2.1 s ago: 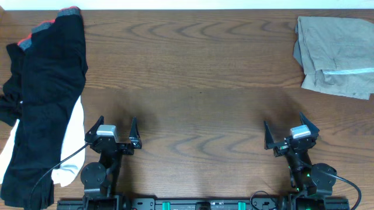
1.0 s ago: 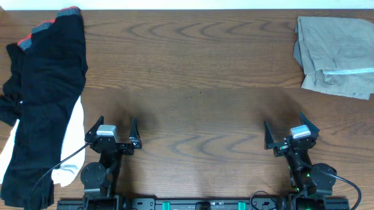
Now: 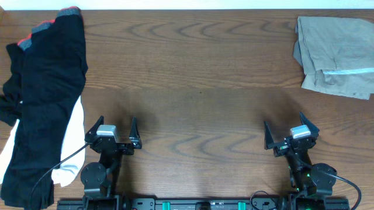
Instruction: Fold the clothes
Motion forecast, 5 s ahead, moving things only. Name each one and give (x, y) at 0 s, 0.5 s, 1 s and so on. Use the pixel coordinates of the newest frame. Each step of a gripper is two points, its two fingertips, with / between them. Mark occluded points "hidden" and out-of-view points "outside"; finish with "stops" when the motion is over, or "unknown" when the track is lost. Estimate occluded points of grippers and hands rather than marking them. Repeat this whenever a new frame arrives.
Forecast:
robot's left gripper: (104, 117)/(135, 118) (104, 117)/(135, 118) (104, 117)/(135, 118) (104, 116)/(135, 118) (99, 108)/(132, 110) (102, 92)/(133, 91) (113, 73)/(142, 71) (73, 70)/(96, 56) (24, 40)/(48, 24) (17, 66)/(36, 50) (34, 64)/(39, 60)
robot's right gripper: (265, 121)/(297, 112) (265, 121)/(297, 112) (267, 120)/(300, 113) (271, 115)/(307, 108) (273, 111)/(310, 103) (265, 72)/(297, 55) (256, 50)/(279, 39) (255, 50)/(278, 40) (252, 59)/(274, 51) (249, 62)/(272, 55) (250, 62)/(271, 55)

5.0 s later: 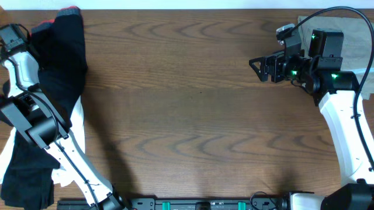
black leggings with red waistband: (50, 82) (48, 79) (71, 74) (131, 77) (164, 82) (166, 83) (165, 83) (165, 83) (165, 83) (174, 83) (227, 92)
robot's left gripper: (34, 64)/(39, 60) (32, 55)/(32, 55) (64, 6)/(65, 6) (178, 29)/(179, 29) (221, 68)/(232, 70) (135, 25)/(164, 17) (109, 41)/(137, 31) (107, 50)/(135, 40) (107, 51)/(136, 42) (107, 51)/(135, 41) (117, 41)/(146, 35)
robot's right gripper: (250, 62)/(271, 55) (250, 60)/(271, 54) (251, 52)/(272, 44) (271, 39)/(292, 34) (296, 36)/(316, 34) (271, 35)/(289, 31) (223, 47)/(242, 44) (224, 49)/(240, 50) (226, 52)/(229, 52) (249, 46)/(249, 46) (276, 61)/(276, 61)

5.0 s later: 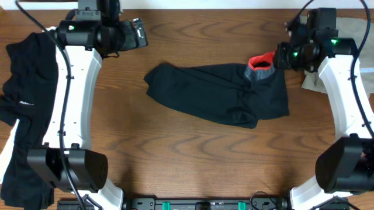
black leggings with red waistband: (227, 92) (228, 92) (228, 93) (229, 93) (233, 87) (220, 62) (222, 57) (246, 45) (253, 47) (256, 48) (257, 48)
robot's left gripper: (117, 41)/(146, 35) (122, 45)/(150, 41) (116, 47)/(144, 42) (111, 49)/(139, 43) (111, 49)/(138, 43) (102, 51)/(130, 44) (102, 51)/(130, 44) (102, 50)/(130, 44) (141, 45)/(164, 50) (187, 52)/(206, 62) (199, 56)/(217, 65)
robot's right gripper: (276, 61)/(276, 61) (296, 68)/(310, 72) (254, 52)/(268, 51) (251, 68)/(258, 68) (252, 41)/(252, 41) (262, 10)/(262, 10) outside outside outside outside outside

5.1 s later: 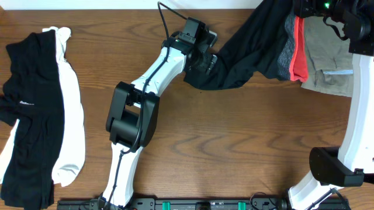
black leggings with red waistband: (257, 48) (255, 49) (245, 55) (245, 65) (248, 64) (247, 64) (247, 64) (248, 65) (245, 64) (241, 61) (240, 58)
robot's left gripper: (198, 57)/(213, 65) (197, 69)/(197, 70) (160, 80)/(161, 81) (147, 112)/(160, 113) (152, 56)/(178, 58) (163, 64)/(186, 67) (169, 63)/(187, 66) (183, 64)/(193, 66) (166, 69)/(167, 69) (104, 16)/(105, 16) (85, 31)/(86, 31)
robot's right gripper: outside outside outside outside outside outside outside outside outside (320, 4)/(320, 4) (326, 10)/(326, 10)

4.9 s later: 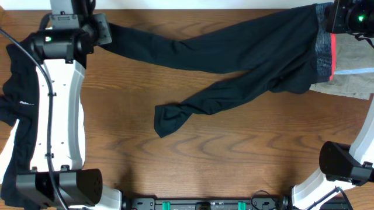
black leggings with red waistband: (243, 59) (233, 55) (244, 74) (253, 91) (226, 67) (227, 62) (228, 57) (227, 60) (224, 50) (235, 91) (232, 73)
robot's left gripper: (93, 28)/(94, 28) (30, 38)/(30, 38) outside (2, 53)/(3, 53) (57, 46)/(57, 45) (86, 38)/(87, 38) (86, 34)/(87, 34) (82, 35)/(83, 35) (40, 30)/(40, 29) outside (35, 50)/(36, 49)
robot's right gripper: (327, 10)/(327, 10) (330, 9)/(330, 9) (371, 31)/(371, 31) (347, 20)/(347, 20) (304, 18)/(304, 18) (291, 18)/(291, 18) outside (283, 11)/(283, 11) outside outside (337, 18)/(337, 18)

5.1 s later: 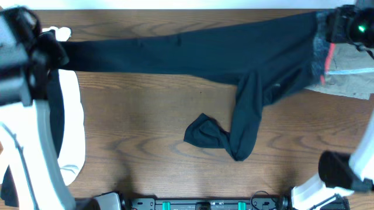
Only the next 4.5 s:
black leggings with red waistband: (231, 67) (222, 67) (224, 68) (224, 69) (223, 69) (223, 69) (223, 69) (223, 69) (222, 69) (214, 67)
robot's left gripper: (44, 48)/(45, 48) (69, 46)/(69, 46) (82, 46)/(83, 46) (83, 52)/(106, 41) (81, 59)/(111, 47) (150, 99)/(177, 107) (181, 121)/(199, 136) (187, 123)/(203, 140) (198, 126)/(200, 129) (159, 105)/(160, 105)
robot's right gripper: (327, 18)/(327, 18) (297, 21)/(297, 21) (281, 15)/(281, 15) (255, 13)/(277, 14) outside/(312, 2) (290, 6)/(320, 11) (290, 7)/(320, 11) stops

